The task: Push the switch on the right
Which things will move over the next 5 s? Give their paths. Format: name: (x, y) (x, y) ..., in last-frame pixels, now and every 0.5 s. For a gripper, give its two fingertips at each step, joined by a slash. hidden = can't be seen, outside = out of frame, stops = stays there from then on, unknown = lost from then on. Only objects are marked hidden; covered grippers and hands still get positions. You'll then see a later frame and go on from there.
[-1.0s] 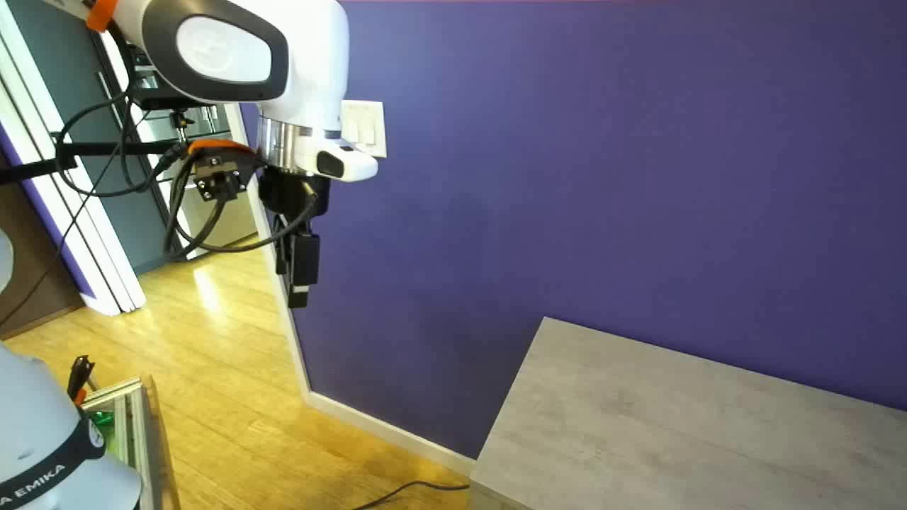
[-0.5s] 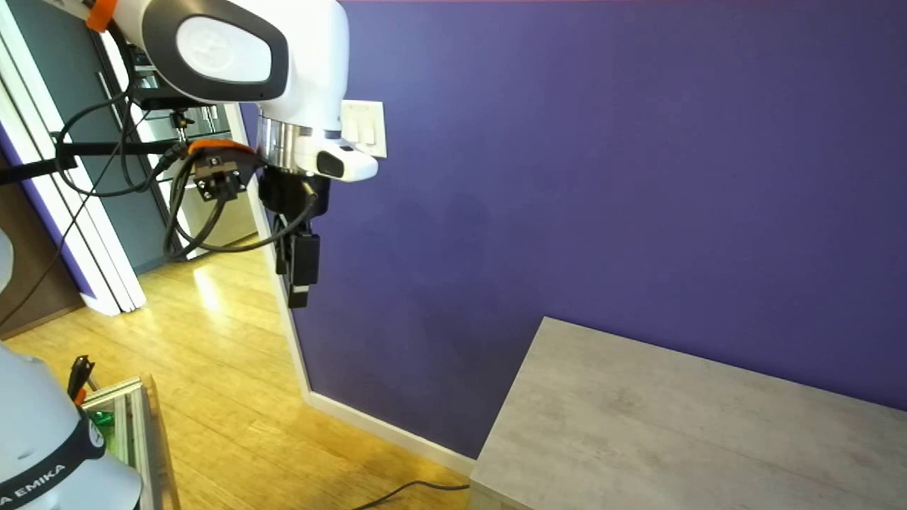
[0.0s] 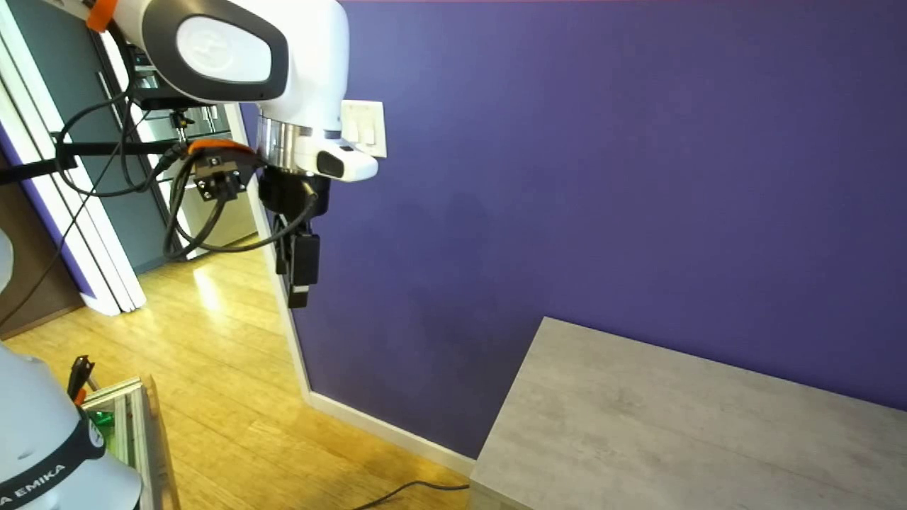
gripper: (297, 306)/(286, 276) (309, 271)/(296, 241) (333, 194)/(310, 166) (333, 165)/(317, 151) (338, 157)/(331, 152) (334, 151)/(333, 151) (346, 145)/(346, 144) (365, 145)/(365, 145) (369, 138)/(369, 138) (356, 149)/(356, 149) (346, 145)/(344, 143)

